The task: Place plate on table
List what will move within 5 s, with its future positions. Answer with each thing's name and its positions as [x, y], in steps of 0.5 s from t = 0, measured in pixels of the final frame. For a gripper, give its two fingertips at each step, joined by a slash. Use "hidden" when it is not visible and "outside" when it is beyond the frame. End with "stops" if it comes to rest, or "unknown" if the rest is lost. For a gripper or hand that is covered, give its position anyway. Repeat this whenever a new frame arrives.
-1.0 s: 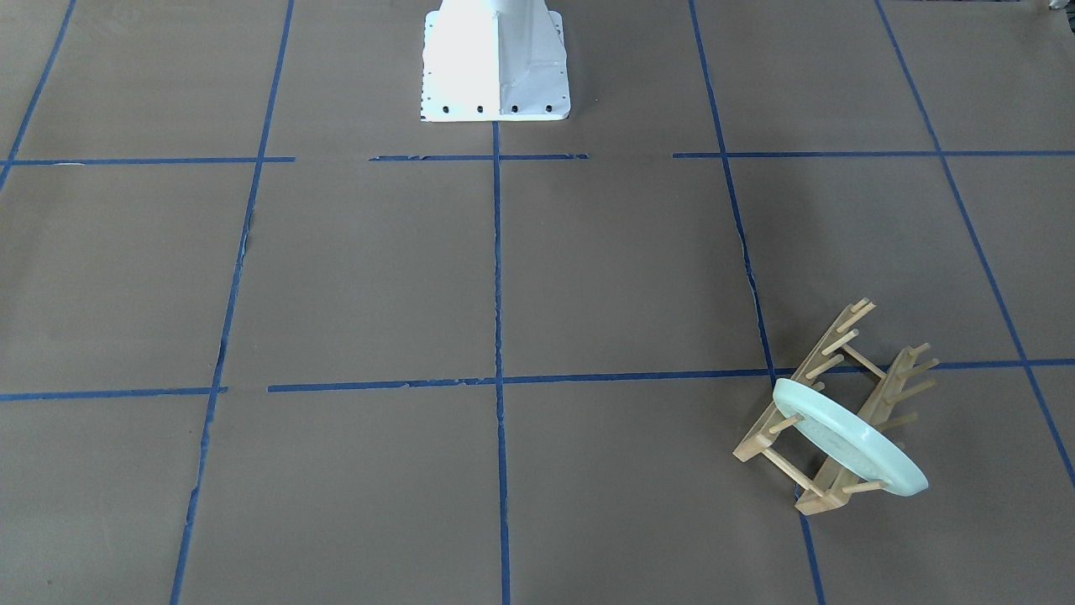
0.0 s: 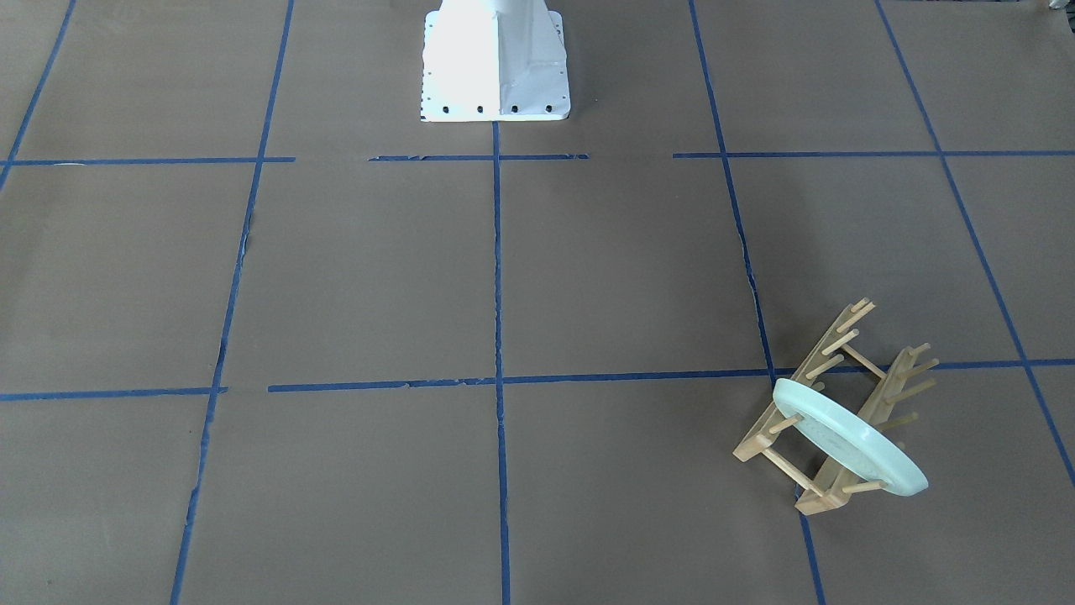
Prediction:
pale green plate: [848, 437] [848, 437] [848, 437] [848, 437] [853, 426] [862, 402] [872, 378] [808, 352] [700, 320] [671, 288] [654, 276]
robot's left gripper: outside outside [1053, 380]/[1003, 376] [954, 411]/[947, 436] [883, 430]/[884, 463] [878, 448]/[878, 456] [919, 415]/[919, 416] [827, 365]/[826, 366] [657, 346]/[656, 347] [620, 296]/[619, 297] [606, 284]/[603, 286]

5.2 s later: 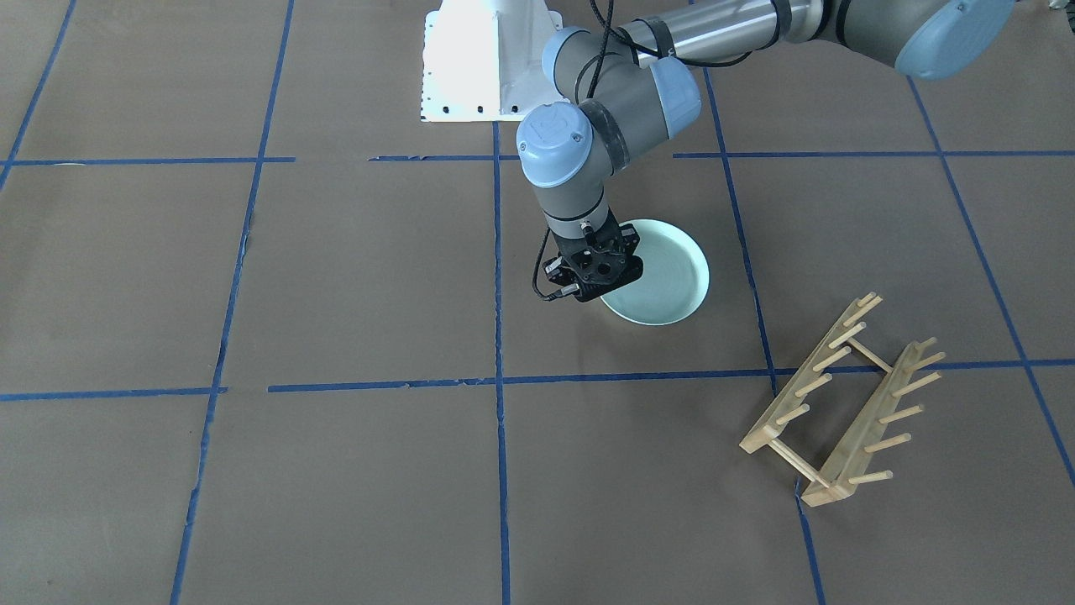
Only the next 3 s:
robot's left gripper: [611, 281]/[595, 288] [647, 268]/[588, 282] [858, 316]/[782, 306] outside/[1040, 265] outside outside outside

